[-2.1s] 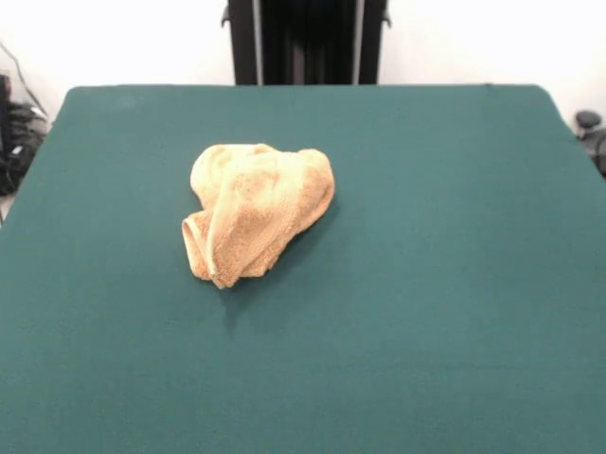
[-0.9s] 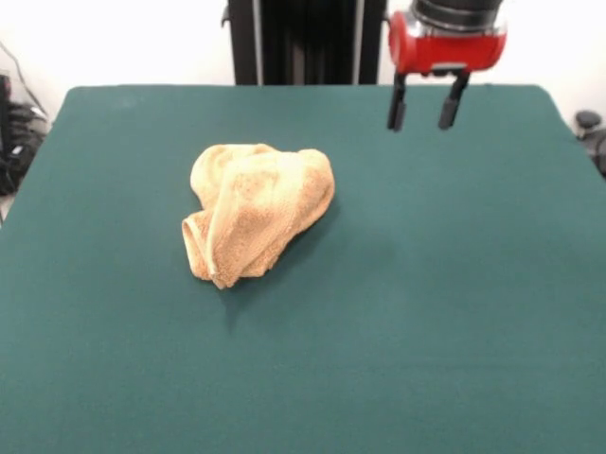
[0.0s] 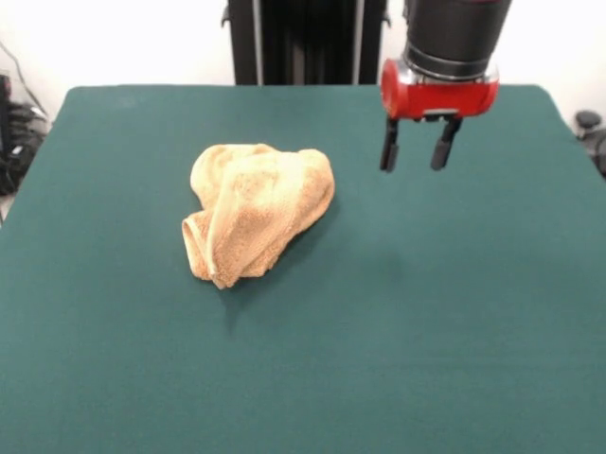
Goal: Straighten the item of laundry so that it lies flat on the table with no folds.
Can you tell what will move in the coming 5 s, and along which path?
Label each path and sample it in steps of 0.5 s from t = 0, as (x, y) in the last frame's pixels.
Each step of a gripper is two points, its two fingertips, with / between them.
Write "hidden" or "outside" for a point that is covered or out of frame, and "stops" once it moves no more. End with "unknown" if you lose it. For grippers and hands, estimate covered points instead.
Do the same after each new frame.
gripper: (429, 177)/(392, 178) (392, 191)/(354, 191) (341, 202)/(301, 200) (302, 209)/(262, 206) (275, 216)/(235, 213) (267, 215)/(226, 213) (246, 197)/(202, 195) (239, 193)/(194, 192) (242, 198)/(198, 197) (252, 213)/(211, 213) (269, 225)/(230, 226)

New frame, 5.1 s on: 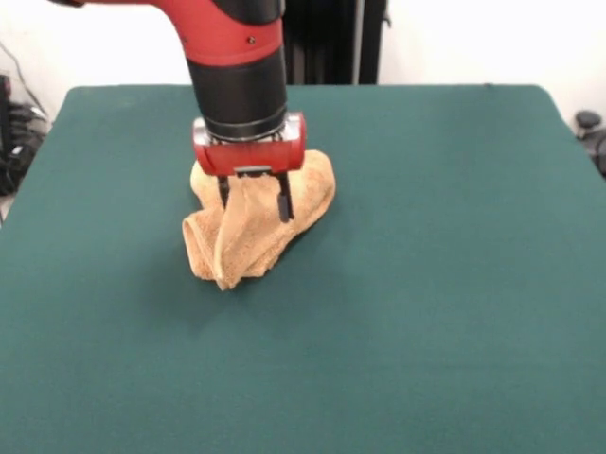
orange towel: (257, 208) (258, 209) (259, 210) (259, 210) (266, 207) (294, 208) (290, 209) (306, 207) (379, 206) (434, 204) (438, 218)
gripper: (275, 228)/(237, 230) (296, 241)/(262, 244) (286, 252)/(286, 252) (288, 252)/(288, 252) (323, 231)/(323, 231) (369, 214)/(369, 214) (362, 217)/(362, 217) (372, 215)/(372, 215) (436, 191)/(436, 191) (505, 177)/(505, 177) (516, 215)/(516, 215)

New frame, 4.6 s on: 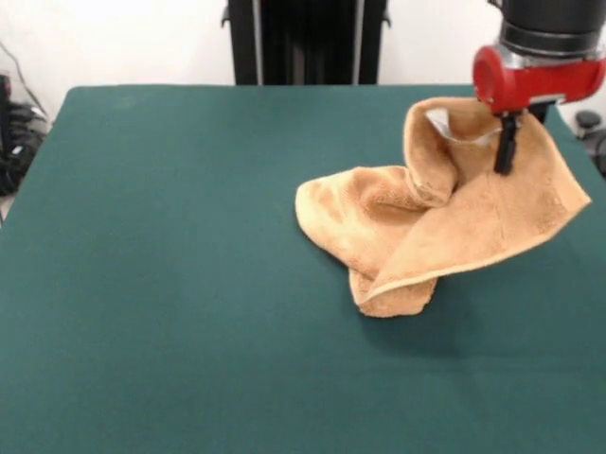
orange towel: (443, 203) (436, 222) (434, 231) (443, 228) (467, 222) (478, 221) (481, 223) (483, 225) (486, 253) (486, 259) (486, 259)
gripper: (509, 180)/(509, 180) (515, 220)/(515, 220) (489, 245)/(489, 245) (508, 243)/(508, 243) (545, 232)/(545, 232) (566, 228)/(566, 228) (566, 231)/(566, 231) (573, 233)/(573, 233) (577, 246)/(549, 247) (574, 251)/(535, 252) (573, 251)/(534, 252)

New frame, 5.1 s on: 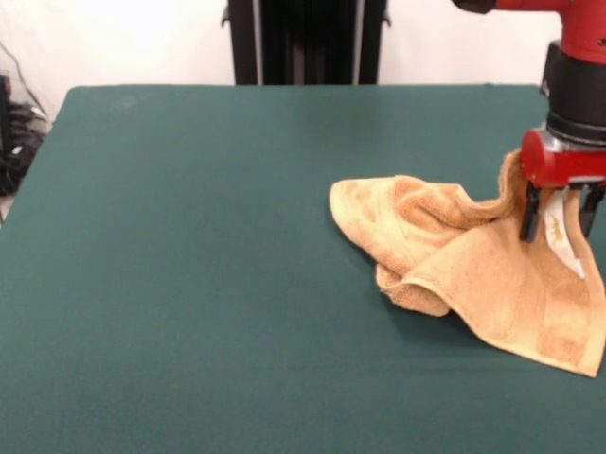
gripper: (573, 251)/(534, 252) (587, 217)/(545, 217) outside/(566, 115) (604, 52)/(547, 54) (570, 62)/(515, 62) (520, 70)/(465, 68) (401, 78)/(347, 72) (323, 86)/(270, 77) (350, 121)/(296, 113) (371, 158)/(319, 151) (373, 192)/(324, 186)

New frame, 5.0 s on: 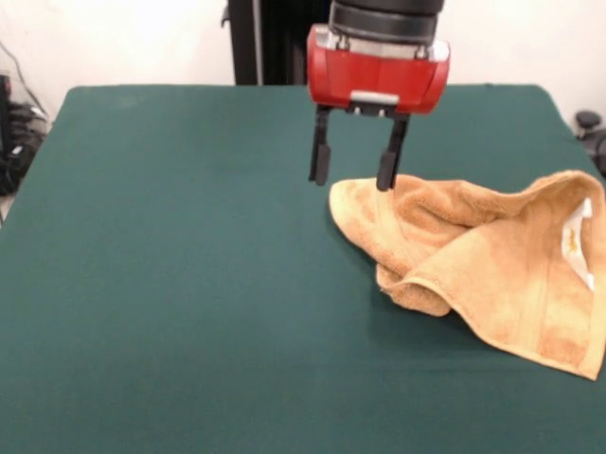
gripper: (373, 194)/(323, 189) (375, 224)/(329, 219) (388, 245)/(344, 241) (390, 262)/(348, 260) (389, 252)/(346, 249) (356, 181)/(308, 176) (334, 145)/(285, 140) (338, 145)/(292, 140) (343, 144)/(299, 139) (361, 128)/(317, 124) (377, 95)/(332, 91)

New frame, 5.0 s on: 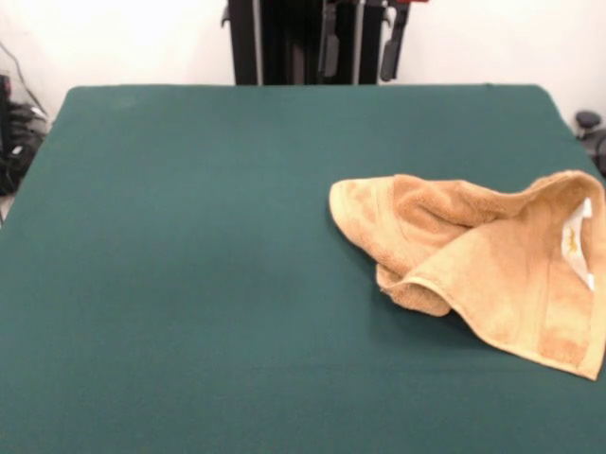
orange towel: (490, 261) (490, 261) (490, 261) (490, 261) (490, 261) (490, 261) (492, 253) (492, 253) (495, 248) (496, 246) (470, 241)
gripper: (376, 92)/(332, 88) (377, 79)/(334, 76) (376, 87)/(334, 83) (367, 117)/(329, 114) (367, 161)/(333, 161) (373, 191)/(341, 192) (376, 212)/(345, 213) (376, 214)/(345, 215) (361, 218)/(361, 218) (361, 218)/(361, 218) (340, 214)/(340, 214)

